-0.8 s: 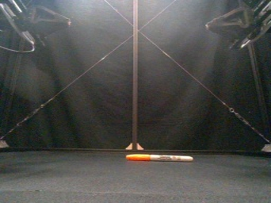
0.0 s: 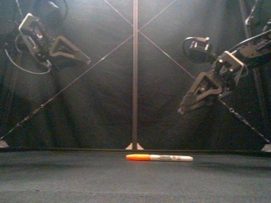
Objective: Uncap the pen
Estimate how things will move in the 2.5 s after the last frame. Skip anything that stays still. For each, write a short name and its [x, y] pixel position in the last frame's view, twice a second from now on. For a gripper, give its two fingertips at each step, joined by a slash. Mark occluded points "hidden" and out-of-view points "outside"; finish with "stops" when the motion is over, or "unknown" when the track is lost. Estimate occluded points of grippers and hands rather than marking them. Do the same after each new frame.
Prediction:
marker with orange cap: [159, 158] [159, 158] [157, 154] [143, 136] [130, 121] [130, 121]
robot's left gripper: [82, 58]/[79, 53] [93, 79]/[87, 68] [100, 87]/[95, 78] [106, 98]/[102, 90] [105, 109]/[102, 103] [106, 109]/[105, 106]
robot's right gripper: [185, 95]/[182, 104] [178, 136]/[176, 138] [177, 147]/[176, 147] [155, 119]/[155, 119] [149, 111]/[149, 112] [150, 111]/[149, 113]

